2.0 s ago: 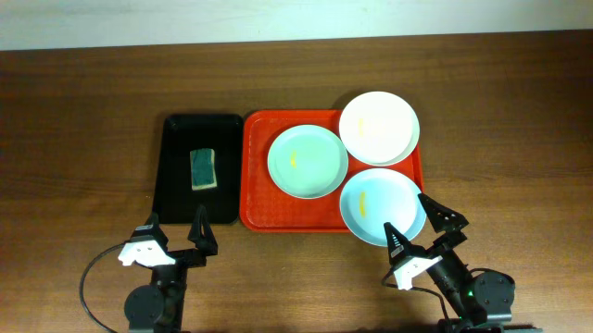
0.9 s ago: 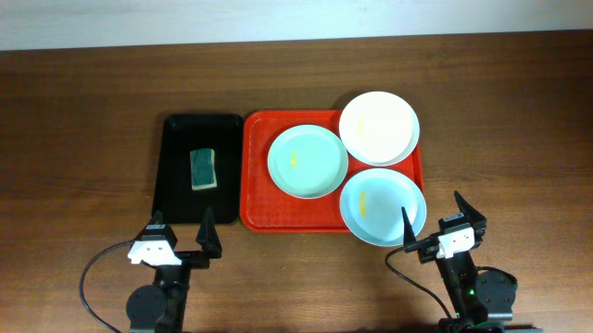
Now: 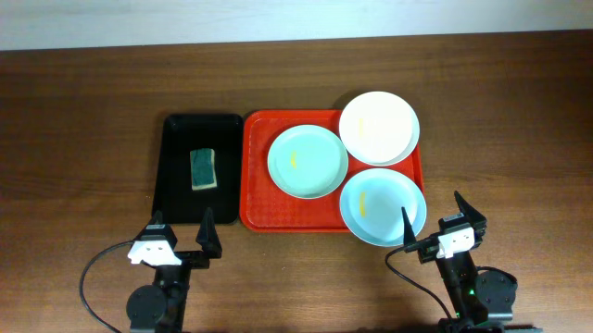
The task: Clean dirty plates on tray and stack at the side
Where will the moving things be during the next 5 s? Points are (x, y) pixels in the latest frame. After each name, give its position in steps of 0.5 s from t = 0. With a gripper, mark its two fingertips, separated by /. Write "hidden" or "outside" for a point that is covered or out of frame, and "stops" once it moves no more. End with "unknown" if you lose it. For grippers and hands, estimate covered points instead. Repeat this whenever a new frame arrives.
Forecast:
robot's right gripper: (404, 207)/(453, 192) (404, 207)/(453, 192) (404, 207)/(453, 192) (404, 207)/(453, 192) (405, 207)/(453, 192) (405, 207)/(454, 192) (401, 208)/(450, 191) (409, 199)/(460, 182) (401, 131)/(448, 108) (380, 137)/(399, 129) (390, 145)/(395, 145)

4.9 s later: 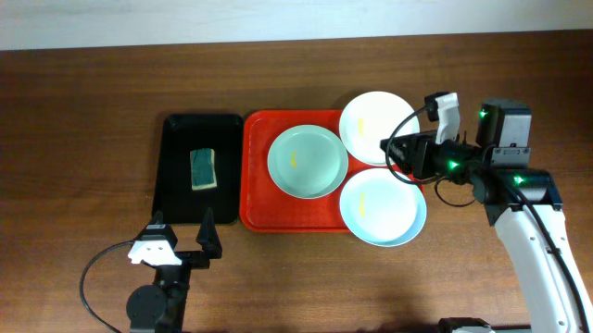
robot's left gripper: (160, 212)/(206, 208) (130, 194)/(186, 191) (134, 157)/(191, 148) (151, 169)/(204, 160) (174, 165)/(181, 164) (152, 166)/(204, 158) (152, 166)/(205, 157) (152, 165)/(205, 156) (152, 165)/(205, 157) (151, 165)/(204, 156) (163, 161)/(208, 154)
robot's right gripper: (384, 144)/(393, 142) (393, 150)/(411, 152) (400, 140)/(440, 147) (341, 162)/(382, 158) (350, 153)/(375, 153) (338, 155)/(360, 154) (341, 160)/(349, 159) (342, 158)/(351, 157) (345, 164)/(350, 163) (345, 163)/(345, 163) (341, 164)/(341, 164)

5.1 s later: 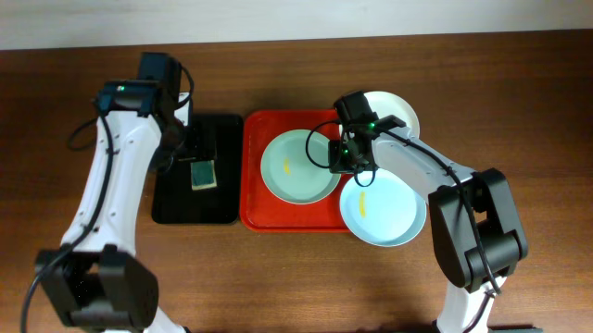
green and yellow sponge: (203, 169) (203, 169) (203, 169) (203, 169) (203, 170) (202, 171) (198, 155) (192, 130) (195, 130) (196, 153) (208, 179)
robot's left gripper: (168, 161)/(210, 155) (188, 157)/(210, 154) (195, 169)/(220, 166) (191, 164)/(212, 161) (193, 169)/(212, 167) (196, 170)/(208, 169) (202, 163)/(202, 163) (202, 118)/(202, 118) (195, 123)/(195, 123) (201, 154)/(201, 154) (192, 173)/(218, 173)
robot's right gripper: (341, 164)/(341, 164) (340, 164)/(341, 164) (340, 164)/(341, 164) (340, 164)/(341, 164) (339, 164)/(342, 164) (339, 164)/(342, 164) (333, 166)/(349, 166) stops

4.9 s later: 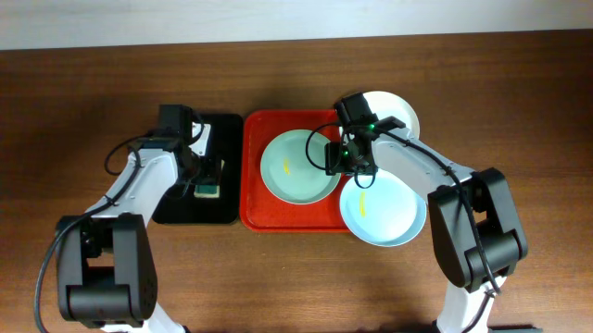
green and yellow sponge: (208, 179) (208, 179) (208, 179) (208, 179) (208, 179) (208, 179) (208, 179) (207, 179) (201, 167) (192, 147) (183, 127)
robot's left gripper: (194, 173)/(219, 174) (200, 166)/(213, 166) (206, 178)/(214, 178) (203, 170)/(215, 170) (202, 174)/(215, 174) (204, 177)/(214, 177) (207, 178)/(213, 178) (209, 181)/(209, 181) (209, 167)/(209, 167) (213, 151)/(213, 151) (182, 123)/(182, 123)

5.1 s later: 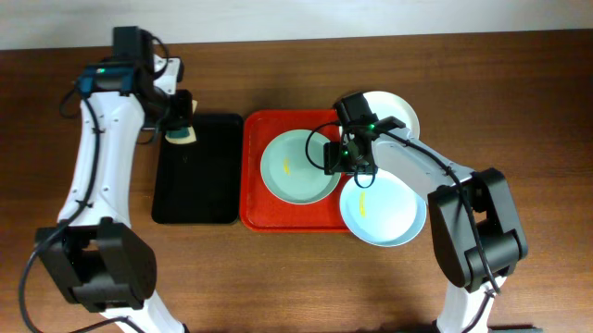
pale green plate: (300, 166) (301, 167) (299, 168) (293, 166) (290, 160) (287, 163) stops
green and yellow sponge: (182, 123) (187, 136) (189, 144) (190, 142) (195, 142) (196, 137) (252, 142) (267, 156) (270, 161) (278, 164) (272, 149)
robot's left gripper: (182, 120)/(182, 120) (187, 133)/(187, 133) (191, 138)/(191, 138) (191, 136)/(191, 136) (196, 136)/(196, 136) (198, 131)/(198, 131) (256, 138)/(256, 138) (270, 153)/(270, 153) (273, 158)/(273, 158) (286, 163)/(286, 163) (284, 137)/(284, 137)
robot's right gripper: (327, 166)/(354, 166) (322, 166)/(359, 166) (339, 168)/(339, 168) (328, 163)/(338, 165) (330, 162)/(331, 162) (327, 167)/(327, 167) stops

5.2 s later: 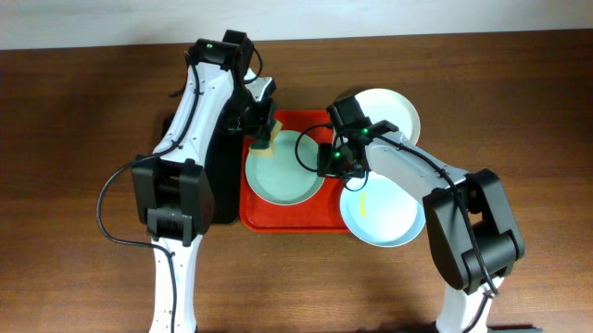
green and yellow sponge: (265, 138) (276, 162) (286, 168) (263, 160) (209, 157) (178, 175) (177, 175) (182, 172) (192, 177) (192, 181) (188, 184)
robot's left gripper: (269, 136)/(269, 136) (280, 161)/(280, 161) (293, 170)/(293, 170) (287, 154)/(287, 154) (193, 145)/(193, 145) (179, 177)/(179, 177) (180, 171)/(180, 171) (183, 167)/(183, 167) (198, 176)/(198, 176) (193, 179)/(193, 179) (189, 181)/(189, 181)
robot's right gripper: (325, 170)/(325, 170) (325, 171)/(325, 171) (325, 171)/(325, 171) (325, 171)/(325, 171) (319, 172)/(332, 173) (322, 171)/(332, 172) (317, 171)/(327, 171) (323, 172)/(324, 172) (323, 172)/(324, 172) (322, 167)/(323, 167) (322, 152)/(322, 152)

